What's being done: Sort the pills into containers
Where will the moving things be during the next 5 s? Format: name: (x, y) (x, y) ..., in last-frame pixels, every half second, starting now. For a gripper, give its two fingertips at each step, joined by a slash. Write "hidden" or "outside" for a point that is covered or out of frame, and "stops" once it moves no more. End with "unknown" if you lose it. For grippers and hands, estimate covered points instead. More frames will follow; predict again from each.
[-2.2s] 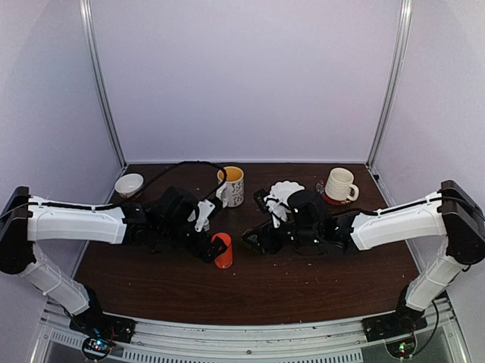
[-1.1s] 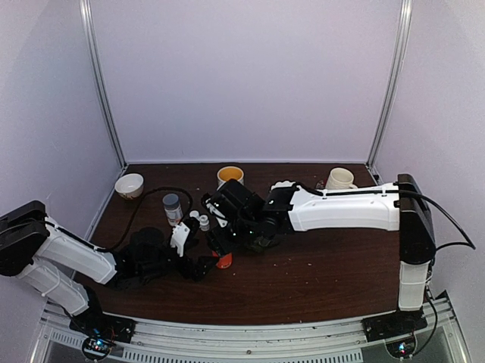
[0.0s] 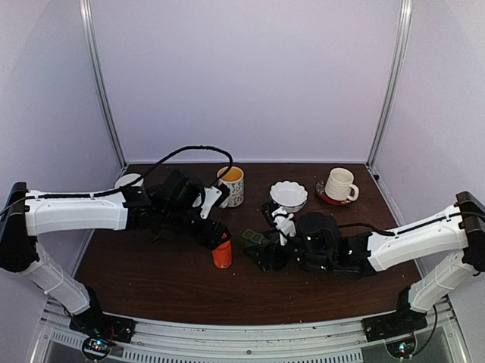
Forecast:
orange pill bottle: (222, 253) (222, 253) (222, 253) (231, 238) (235, 239) (237, 241) (246, 227) (249, 223) (241, 235) (229, 244) (225, 252)
orange bottle cap: (221, 240) (221, 240) (221, 240) (223, 223) (225, 221) (225, 222) (235, 211) (238, 207) (229, 216) (214, 226) (207, 235)
robot's left gripper: (211, 223)/(229, 237) (215, 232)/(231, 244) (216, 237)/(228, 246) (221, 223)/(231, 231) (226, 214)/(226, 225) (226, 218)/(224, 229) (231, 211)/(237, 214) (216, 193)/(223, 203) (206, 194)/(200, 236) (214, 209)/(192, 250) (214, 224)/(200, 246)
robot's right gripper: (244, 249)/(264, 234) (246, 248)/(265, 234) (246, 248)/(265, 234) (243, 254)/(262, 234) (238, 250)/(243, 228) (234, 254)/(235, 241) (240, 240)/(252, 225) (250, 236)/(262, 220) (239, 252)/(239, 238) (230, 259)/(227, 246) (226, 263)/(223, 250)

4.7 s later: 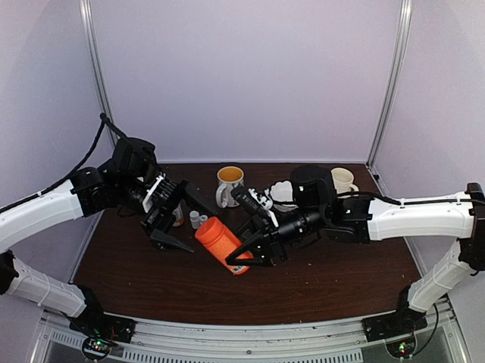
orange pill bottle: (225, 247) (229, 247) (242, 225) (252, 210) (254, 213) (247, 226) (234, 247) (230, 251) (234, 242) (240, 229) (253, 216)
orange bottle cap: (209, 230) (211, 230) (228, 207) (237, 196) (241, 199) (231, 213) (215, 234) (210, 239) (214, 229) (220, 214) (231, 202)
robot's left gripper: (217, 217)/(195, 253) (214, 226)/(202, 245) (230, 195)/(227, 208) (234, 192)/(239, 193) (211, 176)/(211, 198) (192, 166)/(191, 205) (215, 205)/(201, 249) (217, 226)/(197, 264) (216, 231)/(205, 255) (224, 206)/(220, 226) (233, 198)/(236, 202)
robot's right gripper: (228, 260)/(225, 247) (226, 264)/(224, 251) (237, 232)/(248, 215) (249, 221)/(265, 204) (252, 227)/(266, 208) (246, 238)/(254, 220) (233, 262)/(232, 246) (233, 266)/(231, 251) (231, 265)/(230, 251) (237, 242)/(244, 222) (252, 226)/(264, 206)

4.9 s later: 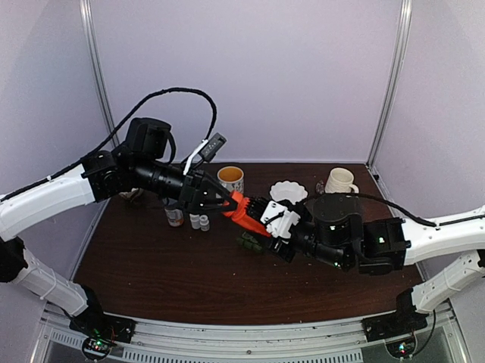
orange pill bottle: (251, 216) (264, 214) (275, 209) (283, 207) (279, 212) (278, 210) (287, 211) (291, 214) (283, 225) (279, 231) (275, 237)
orange bottle cap: (233, 203) (218, 190) (210, 225) (203, 249) hidden (198, 252) stops
robot's left gripper: (234, 200)/(236, 206) (221, 187)/(223, 189) (199, 226)/(210, 230) (197, 245)/(210, 250) (194, 244)/(207, 249) (190, 243)/(209, 252) (201, 231)/(220, 239) (219, 219)/(237, 225) (223, 224)/(240, 230) (223, 234)/(239, 240) (223, 235)/(239, 241)
robot's right gripper: (250, 228)/(262, 208) (264, 226)/(278, 208) (273, 217)/(289, 202) (276, 220)/(292, 206) (271, 224)/(287, 214) (270, 223)/(286, 213) (279, 222)/(296, 215) (283, 224)/(299, 217) (275, 240)/(291, 231) (272, 243)/(286, 233) (270, 251)/(283, 241)

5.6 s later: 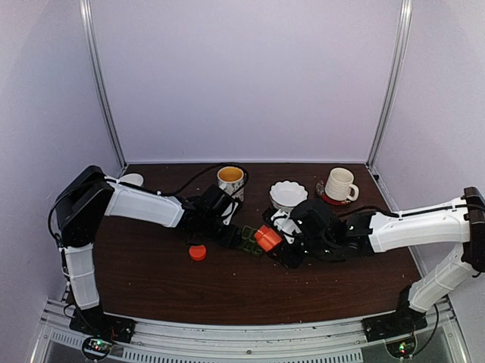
robot's right gripper: (269, 253)/(281, 242) (273, 263)/(283, 250) (276, 256)/(285, 242) (280, 254)/(288, 239) (278, 255)/(286, 240) (277, 255)/(285, 240) (276, 258)/(284, 243) (276, 254)/(284, 239) stops

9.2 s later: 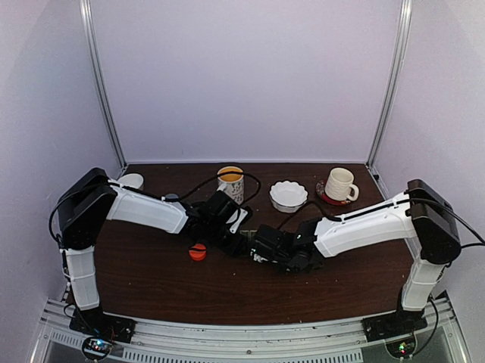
green pill organizer: (255, 242) (255, 241) (255, 240) (257, 235) (260, 226) hidden (272, 228) stops
robot's left gripper: (236, 243)/(247, 250) (236, 243)/(247, 250) (236, 243)/(247, 250) (237, 242)/(248, 249) (238, 243)/(248, 249) (240, 238)/(250, 244) (252, 201)/(263, 204) (254, 213)/(264, 216) (252, 217)/(261, 221) (252, 219)/(259, 222) (251, 223)/(257, 226)
robot's right gripper: (285, 257)/(287, 240) (282, 246)/(286, 228) (283, 256)/(285, 239) (283, 247)/(286, 229) (284, 252)/(286, 235) (287, 246)/(294, 230) (292, 235)/(304, 221) stops

